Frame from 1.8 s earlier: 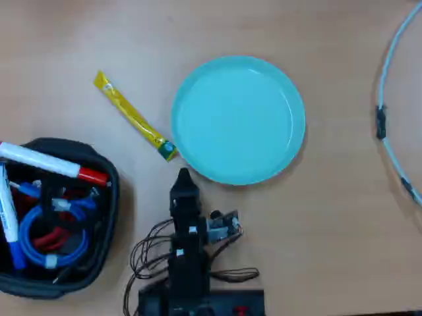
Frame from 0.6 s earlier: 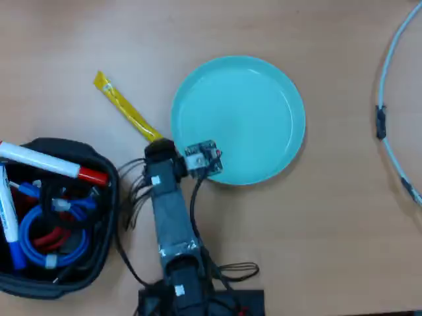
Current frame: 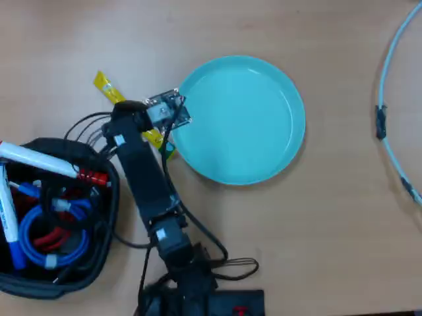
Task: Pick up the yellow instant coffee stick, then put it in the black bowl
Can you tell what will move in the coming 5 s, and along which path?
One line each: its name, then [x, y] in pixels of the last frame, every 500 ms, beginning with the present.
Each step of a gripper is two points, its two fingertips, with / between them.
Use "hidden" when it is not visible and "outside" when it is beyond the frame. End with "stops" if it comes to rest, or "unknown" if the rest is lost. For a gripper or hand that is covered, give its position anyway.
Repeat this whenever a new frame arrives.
yellow instant coffee stick: [134, 117] [134, 117] [134, 117] [133, 117] [127, 122] [122, 123] [117, 113] [113, 103] [100, 116] [75, 139] [63, 155]
gripper: [132, 110]/[130, 134] [128, 99]/[117, 119] [131, 106]/[119, 124] [132, 109]/[120, 126] [121, 125]/[120, 126] [120, 124]/[119, 125] [114, 110]/[113, 111] [115, 95]/[115, 96] [109, 106]/[108, 107] [75, 128]/[75, 130] [56, 144]/[56, 145]

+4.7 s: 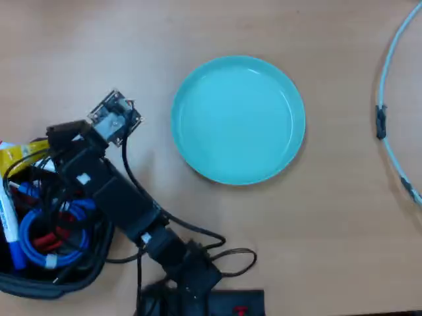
yellow instant coffee stick: [64, 148] [62, 159] [61, 171] [59, 188] [52, 213] [52, 224] [54, 229] [54, 231] stops
gripper: [66, 135]/[67, 136] [53, 148]/[53, 149] [53, 164]/[53, 165] [61, 178]/[61, 179] [37, 207]/[38, 208] [40, 217]/[40, 218] [43, 221]/[43, 221] [42, 222]/[42, 222] [44, 201]/[70, 230] [48, 209]/[78, 242] [75, 188]/[97, 226]

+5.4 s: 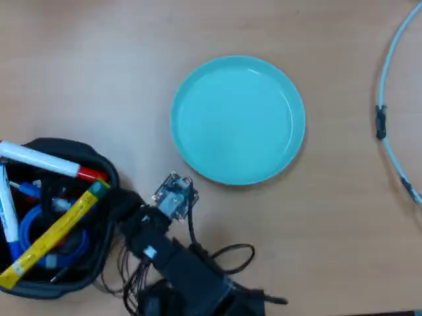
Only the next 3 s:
gripper: [115, 189]/[142, 223] [161, 179]/[170, 215] [180, 181]/[180, 216] [179, 179]/[179, 212] stops

